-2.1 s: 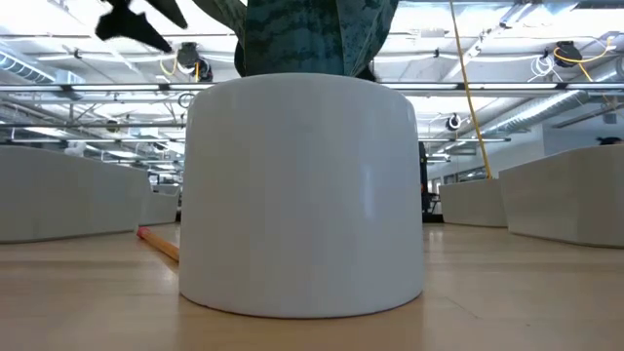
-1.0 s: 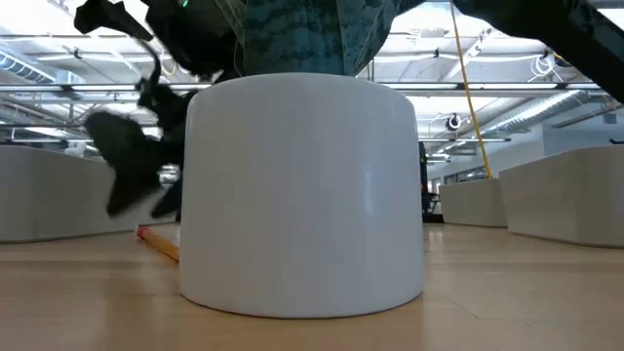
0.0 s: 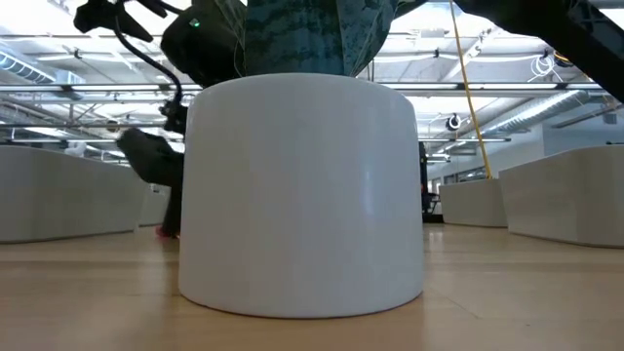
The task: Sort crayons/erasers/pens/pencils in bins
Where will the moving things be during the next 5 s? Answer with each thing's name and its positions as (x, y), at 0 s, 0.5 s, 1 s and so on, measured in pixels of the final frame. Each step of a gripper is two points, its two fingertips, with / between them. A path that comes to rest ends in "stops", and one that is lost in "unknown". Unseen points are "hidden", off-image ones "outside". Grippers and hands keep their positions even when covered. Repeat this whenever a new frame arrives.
orange pencil with red end: (183, 233) (327, 190) (470, 146) hidden hidden hidden hidden hidden hidden hidden hidden
robot's left gripper: (153, 41)/(166, 19) (152, 44)/(163, 25) (157, 51)/(167, 30) (165, 79)/(169, 52) (147, 53)/(142, 17) (148, 22)/outside outside outside outside outside outside
robot's right gripper: (193, 236)/(195, 236) (310, 90)/(311, 90) (481, 125)/(482, 124) (487, 166)/(490, 165) (485, 182)/(499, 179) (430, 81)/(446, 83) (409, 24)/(415, 32) outside outside outside outside

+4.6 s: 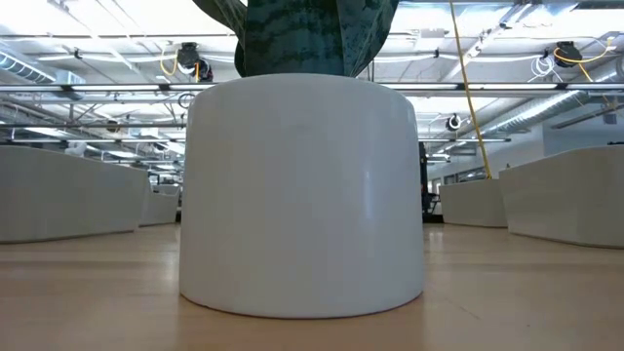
red pen: hidden hidden hidden hidden hidden hidden hidden (401, 35) (422, 83) (454, 151) (474, 169)
robot's left gripper: outside outside outside outside outside outside outside outside (216, 23)/(211, 21) (210, 71)/(208, 73) (226, 55)/(223, 54)
robot's right gripper: outside outside outside (484, 14)/(473, 42) outside outside outside outside (405, 80)/(404, 79) (460, 155)/(459, 154) (481, 177)/(478, 177)

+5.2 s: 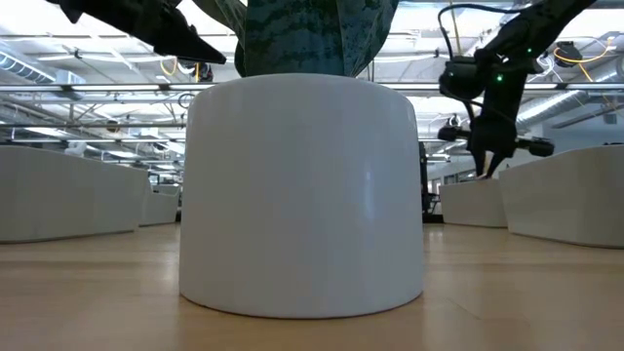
robot's left gripper: (225, 59)/(222, 57) (224, 62)/(222, 60) (224, 45)/(225, 39) (221, 55)/(226, 43) (211, 31)/(208, 18) (168, 73)/(166, 61) (154, 46)/(146, 32) (153, 63)/(139, 49) (141, 82)/(120, 70) stops
robot's right gripper: (484, 178)/(483, 178) (490, 177)/(469, 171) (411, 100)/(407, 97) outside outside outside outside outside (566, 29)/(564, 30) (564, 66)/(562, 67) (564, 66)/(562, 67)

